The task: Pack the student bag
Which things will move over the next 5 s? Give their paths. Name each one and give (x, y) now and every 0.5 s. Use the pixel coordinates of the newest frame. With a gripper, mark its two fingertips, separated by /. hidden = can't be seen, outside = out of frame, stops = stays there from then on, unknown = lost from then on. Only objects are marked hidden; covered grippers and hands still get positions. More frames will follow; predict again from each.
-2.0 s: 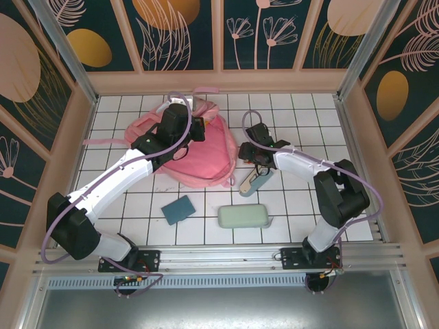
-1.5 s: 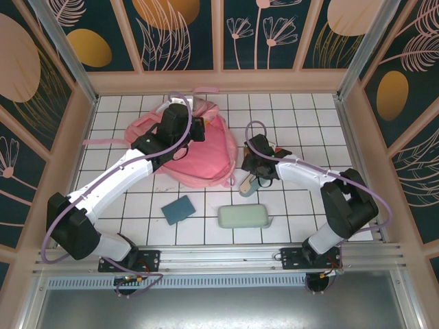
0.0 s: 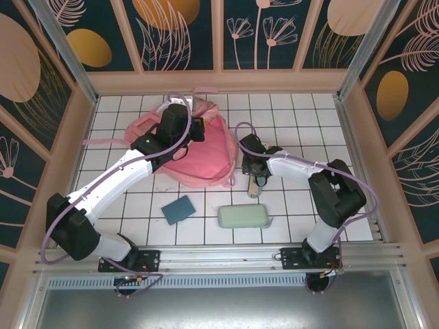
blue and cream stapler: (257, 180) (258, 173) (230, 155) (216, 146) (206, 141) (202, 138) stops
robot's right gripper: (251, 168)/(255, 169) (254, 163)/(255, 163) (229, 142)/(230, 142) (214, 136)/(214, 136) (206, 122)/(208, 126) (205, 123)/(214, 133) (215, 137)/(227, 144) (249, 143)/(266, 150) (264, 131)/(282, 139) (259, 133)/(278, 141) (248, 155)/(267, 162)

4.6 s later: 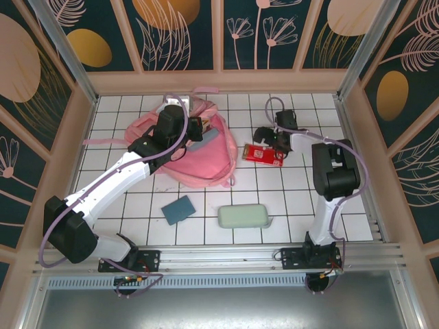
flat red box: (263, 156) (261, 158) (259, 160) (257, 162) (257, 157) (257, 152) (245, 152) (226, 154) (206, 157) stops
robot's right gripper: (258, 138)/(276, 145) (247, 159)/(265, 165) (252, 161)/(267, 165) (258, 163)/(271, 167) (262, 169)/(264, 169) (264, 165)/(264, 165) (255, 151)/(255, 151) (225, 163)/(225, 163) (200, 157)/(213, 164) (212, 165)/(235, 165) (229, 204)/(252, 195)

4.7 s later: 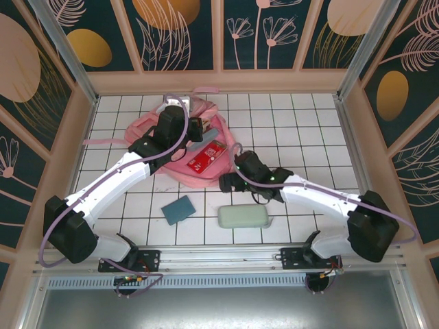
pale green pencil case: (244, 216) (244, 216) hidden (260, 200) (260, 199) (255, 199) (240, 187) (218, 166) (198, 161) (187, 159) (185, 159)
robot's right gripper: (224, 181)/(247, 177) (228, 217)/(250, 206) (233, 224)/(255, 211) (243, 192)/(267, 186) (251, 195)/(275, 195) (249, 207)/(270, 206) (243, 196)/(259, 194) (216, 174)/(231, 168) (197, 159)/(210, 151) (183, 167)/(201, 153) (189, 169)/(207, 156)

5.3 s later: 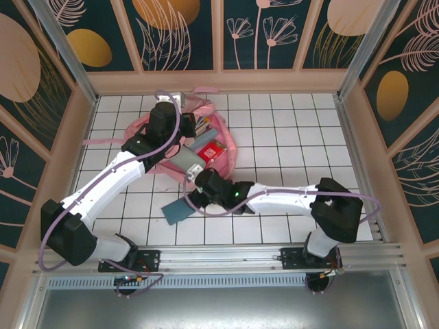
dark teal wallet: (178, 210) (177, 209) (176, 208) (176, 208) hidden hidden (185, 163) hidden hidden hidden hidden
robot's left gripper: (190, 116)/(191, 116) (188, 115)/(189, 115) (189, 115)/(189, 115) (189, 117)/(190, 117) (189, 117)/(190, 117) (189, 117)/(189, 116) (187, 115)/(188, 115) (187, 115)/(188, 115) (187, 115)/(188, 115) (192, 125)/(194, 125) (183, 133)/(192, 132)
robot's right gripper: (188, 195)/(203, 180) (181, 222)/(193, 202) (175, 220)/(187, 198) (168, 206)/(180, 187) (174, 193)/(175, 192) (177, 186)/(177, 186) (199, 157)/(200, 157) (201, 154)/(202, 153) (197, 149)/(209, 141) (227, 147)/(241, 144) (229, 150)/(247, 147)

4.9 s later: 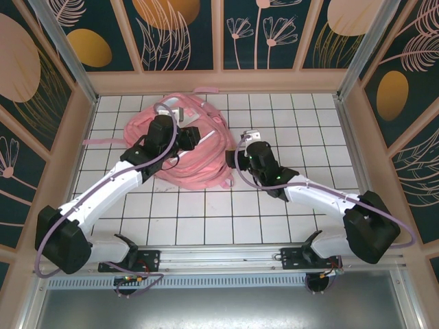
pink backpack: (182, 141) (182, 141) (185, 143) (202, 148) (235, 157) (241, 159) stops
robot's left gripper: (187, 132)/(196, 131) (159, 151)/(172, 147) (157, 162)/(169, 157) (159, 158)/(172, 153) (168, 154)/(180, 149) (188, 173)/(197, 170) (192, 186)/(200, 185) (188, 174)/(197, 172) (186, 172)/(195, 170) stops
robot's right gripper: (230, 150)/(247, 147) (224, 146)/(240, 147) (227, 143)/(228, 143) (258, 144)/(258, 144) (292, 152)/(297, 156) (265, 157)/(276, 160) (237, 187)/(248, 187) (214, 205)/(223, 205) (210, 201)/(217, 202) (212, 196)/(220, 199) (218, 194)/(220, 195)

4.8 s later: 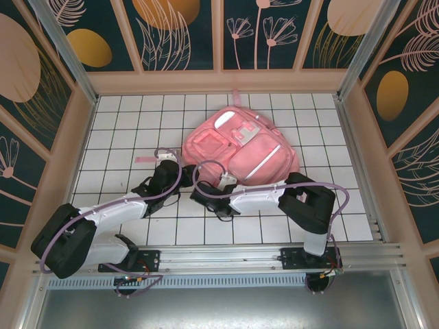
pink backpack: (241, 156) (241, 156) (241, 156) (242, 157) (232, 155) (223, 152) (217, 152) (214, 152) (214, 152) (211, 152) (208, 152)
robot's left gripper: (186, 170)/(195, 168) (187, 171)/(197, 169) (195, 189)/(203, 186) (204, 184)/(212, 180) (206, 177)/(206, 177) (184, 168)/(184, 168) (166, 161)/(172, 156) (177, 181)/(183, 175) (203, 201)/(210, 196) (209, 190)/(210, 188) (188, 185)/(188, 184)
robot's right gripper: (215, 194)/(221, 197) (221, 196)/(222, 196) (220, 197)/(220, 197) (223, 198)/(223, 198) (229, 200)/(229, 200) (232, 203)/(233, 203) (234, 202)/(234, 202) (227, 201)/(227, 201) (227, 201)/(227, 201) (228, 202)/(228, 202) (237, 193)/(237, 193)

